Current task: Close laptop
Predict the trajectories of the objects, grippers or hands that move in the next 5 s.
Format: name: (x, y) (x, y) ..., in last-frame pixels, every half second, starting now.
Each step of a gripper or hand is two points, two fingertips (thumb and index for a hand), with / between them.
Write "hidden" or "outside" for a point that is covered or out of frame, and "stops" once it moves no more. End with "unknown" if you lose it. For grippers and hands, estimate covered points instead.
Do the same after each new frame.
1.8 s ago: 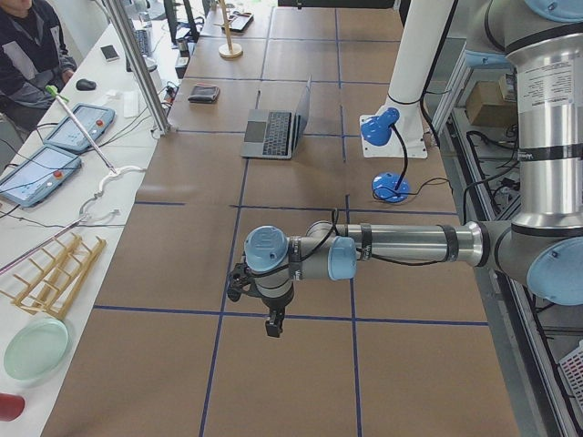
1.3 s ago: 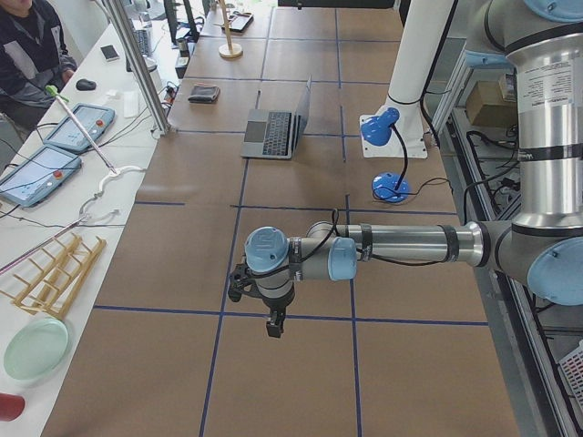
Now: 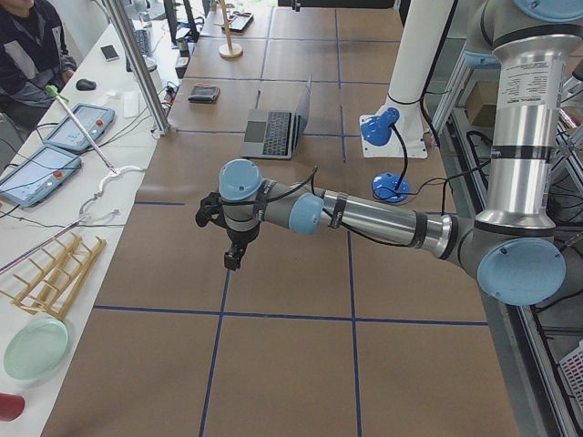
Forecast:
robot's left gripper: (238, 260)/(253, 234) (253, 235)/(265, 211) (276, 212)/(284, 189) (299, 190)/(306, 168) (317, 175)/(323, 153) (327, 150)/(330, 130) (327, 136)/(327, 134) (322, 133)/(322, 133) (316, 131)/(316, 131) (309, 131)/(309, 131) (302, 132)/(302, 132)
robot's right gripper: (296, 21)/(293, 20) (297, 43)/(295, 42) (304, 57)/(303, 58) (317, 73)/(316, 74) (328, 82)/(326, 84) (327, 87)/(327, 89) (326, 94)/(326, 94) (321, 95)/(321, 95) (311, 94)/(311, 94) (307, 92)/(307, 92) (303, 90)/(303, 90)

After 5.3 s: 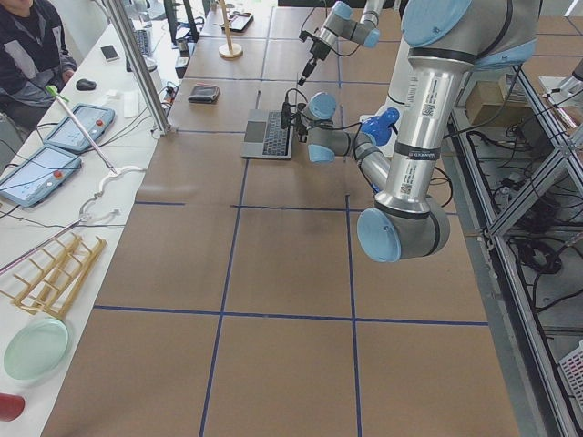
robot's left gripper: (299, 131)/(299, 131) (295, 133)/(295, 132) (288, 134)/(288, 134) (284, 135)/(284, 135) (277, 138)/(277, 138) (272, 146)/(272, 146) (271, 152)/(271, 152) (270, 151)/(270, 150) (264, 162)/(263, 143) (256, 188)/(258, 166) (240, 236)/(248, 211)
robot's right gripper: (300, 89)/(300, 89) (295, 87)/(295, 87) (289, 88)/(289, 88) (282, 93)/(282, 93) (275, 98)/(275, 98) (271, 106)/(271, 106) (270, 112)/(270, 112) (271, 112)/(271, 112) (273, 101)/(276, 97) (278, 74)/(280, 66) (284, 43)/(282, 35)

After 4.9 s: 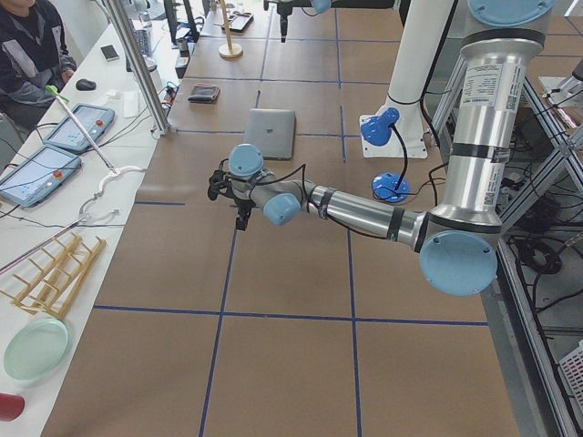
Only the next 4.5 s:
hand on the left: outside outside outside outside (9, 9)/(15, 3) outside outside outside outside (48, 94)/(53, 98)
robot's left gripper: (245, 223)/(252, 198) (232, 275)/(244, 247) (251, 313)/(259, 280) (272, 329)/(277, 295) (278, 332)/(283, 298) stops
robot's right gripper: (282, 50)/(282, 42) (287, 24)/(284, 16) (295, 12)/(293, 4) (300, 10)/(299, 3) stops

